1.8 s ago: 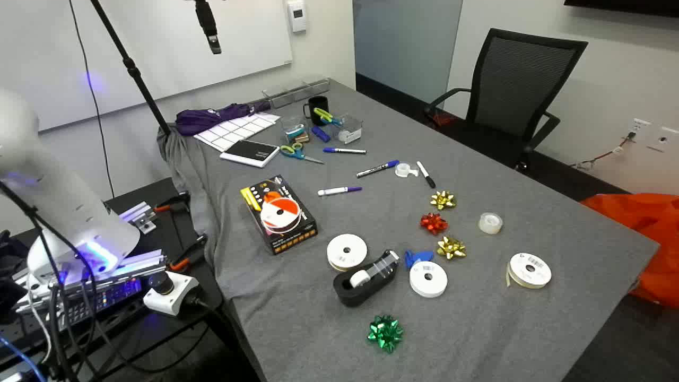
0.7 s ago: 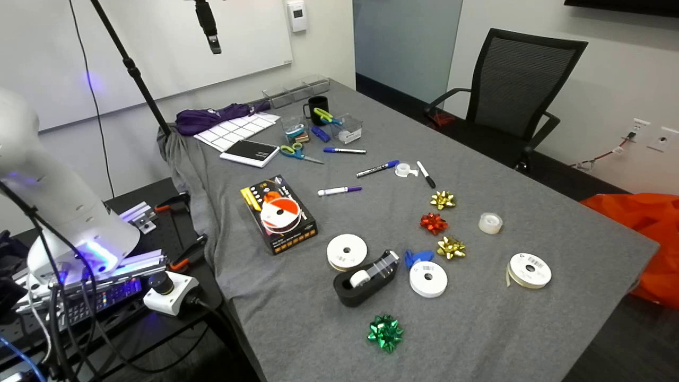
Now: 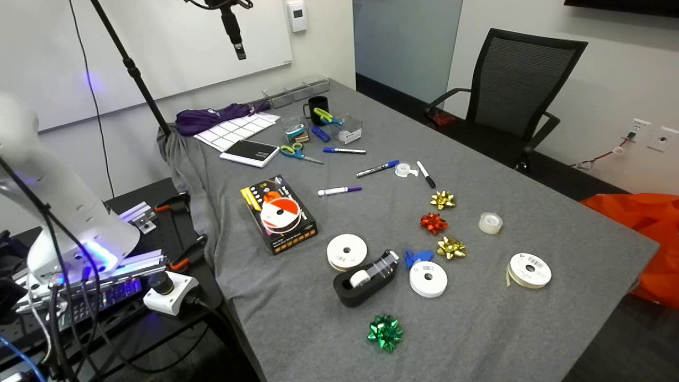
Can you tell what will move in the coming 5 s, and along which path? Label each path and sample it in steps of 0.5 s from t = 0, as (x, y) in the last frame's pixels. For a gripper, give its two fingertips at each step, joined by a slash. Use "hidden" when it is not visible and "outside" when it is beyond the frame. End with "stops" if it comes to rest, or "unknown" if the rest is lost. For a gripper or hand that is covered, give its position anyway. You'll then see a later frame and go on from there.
gripper: (245, 57)/(241, 50) (277, 68)/(274, 56) (289, 75)/(287, 61) (290, 73)/(287, 60) (302, 78)/(301, 61) (320, 98)/(320, 79) (327, 118)/(328, 102) (320, 118)/(319, 103) (323, 115)/(320, 97) (325, 119)/(322, 102) (329, 126)/(326, 111)

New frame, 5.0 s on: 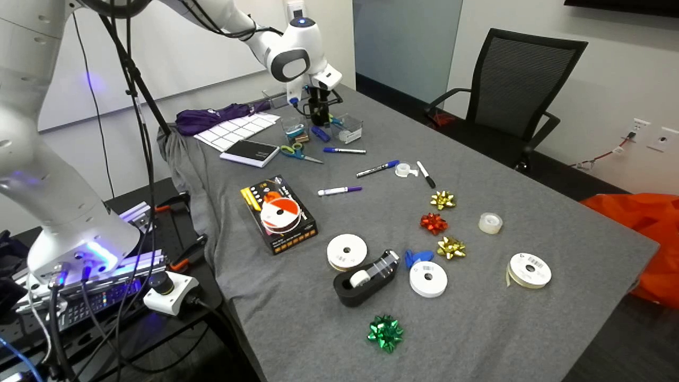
green and blue scissors: (329, 118) (330, 119) (330, 119) (330, 119) (329, 119) (326, 110) (320, 95) (315, 81) (322, 95) (330, 123) (332, 147)
gripper: (329, 126)/(326, 111) (326, 128)/(323, 113) (325, 128)/(323, 113) (325, 127)/(324, 117) (325, 123)/(324, 120) (320, 115)/(320, 112) (315, 95)/(315, 93) (307, 82)/(307, 79) (310, 87)/(310, 85) (315, 119)/(314, 118) (322, 147)/(320, 146)

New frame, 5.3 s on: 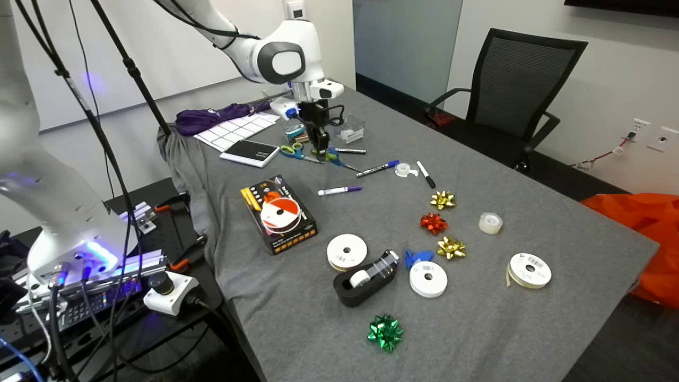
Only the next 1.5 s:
green and blue scissors: (332, 158) (330, 169) (328, 180) (327, 189)
gripper: (323, 159)/(322, 158) (323, 170)/(317, 167) (325, 171)/(312, 163) (314, 155)/(299, 144)

